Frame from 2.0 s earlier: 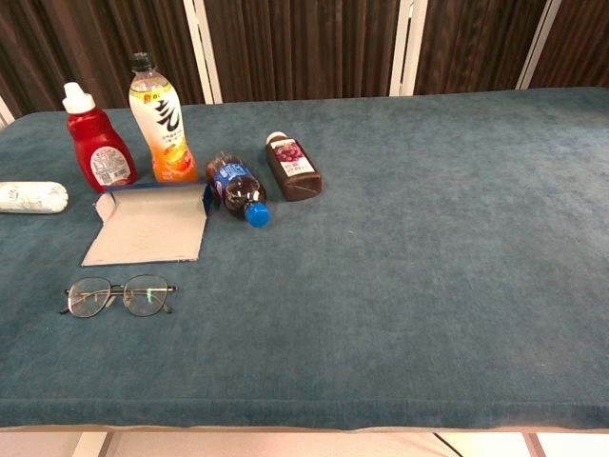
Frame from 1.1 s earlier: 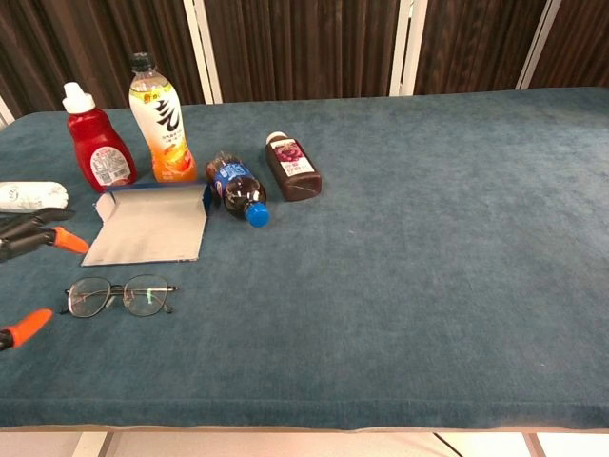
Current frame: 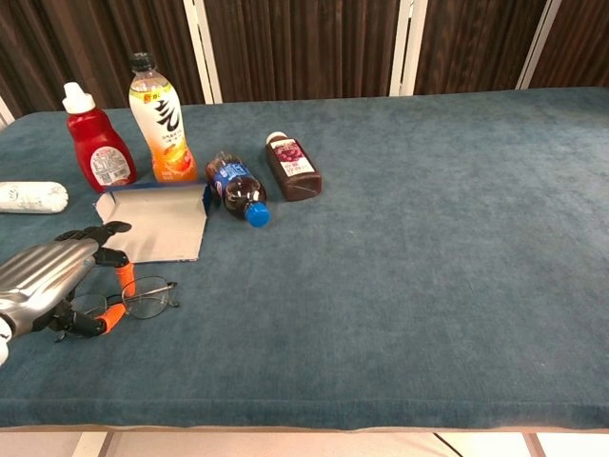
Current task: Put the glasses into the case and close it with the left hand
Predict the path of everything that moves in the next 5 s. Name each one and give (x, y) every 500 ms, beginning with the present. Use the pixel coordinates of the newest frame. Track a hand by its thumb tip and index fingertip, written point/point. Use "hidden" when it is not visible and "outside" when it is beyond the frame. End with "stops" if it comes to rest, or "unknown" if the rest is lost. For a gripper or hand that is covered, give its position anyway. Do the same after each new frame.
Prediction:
wire-framed glasses: (117, 306) (115, 302) (116, 283) (133, 242) (154, 211) stops
left robot hand: (124, 306)/(130, 294) (120, 301)/(127, 293) (121, 281)/(126, 275) (138, 238)/(142, 235) (156, 206)/(159, 204) (155, 203)/(157, 199) (143, 201)/(147, 194) (136, 198)/(144, 183) (141, 236)/(153, 209) (142, 283)/(155, 252) (146, 274)/(152, 250)

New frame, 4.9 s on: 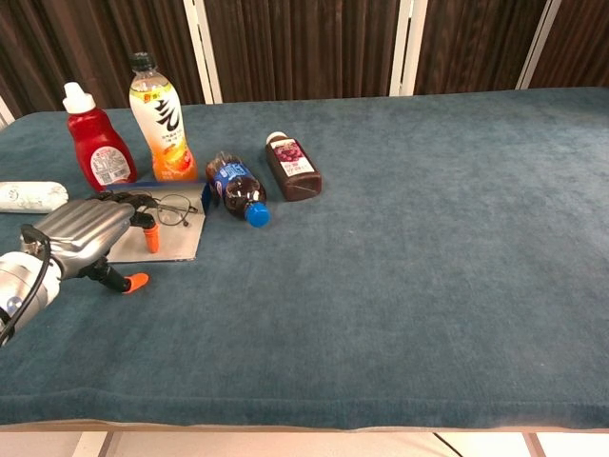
wire-framed glasses: (155, 208) (153, 207) (153, 205) (153, 205) (153, 197) (153, 195) (153, 219) (148, 240) hidden hidden hidden
blue folding glasses case: (147, 222) (146, 220) (146, 219) (147, 219) (144, 206) (146, 199) (143, 222) (139, 240) stops
left robot hand: (147, 276)/(153, 251) (141, 259)/(147, 238) (142, 259)/(147, 244) (142, 261)/(148, 244) (135, 241)/(138, 230) (135, 229)/(136, 222) (126, 238)/(128, 231) (120, 237)/(122, 231) (131, 225)/(132, 216) (134, 222)/(144, 200) (113, 211)/(131, 157)

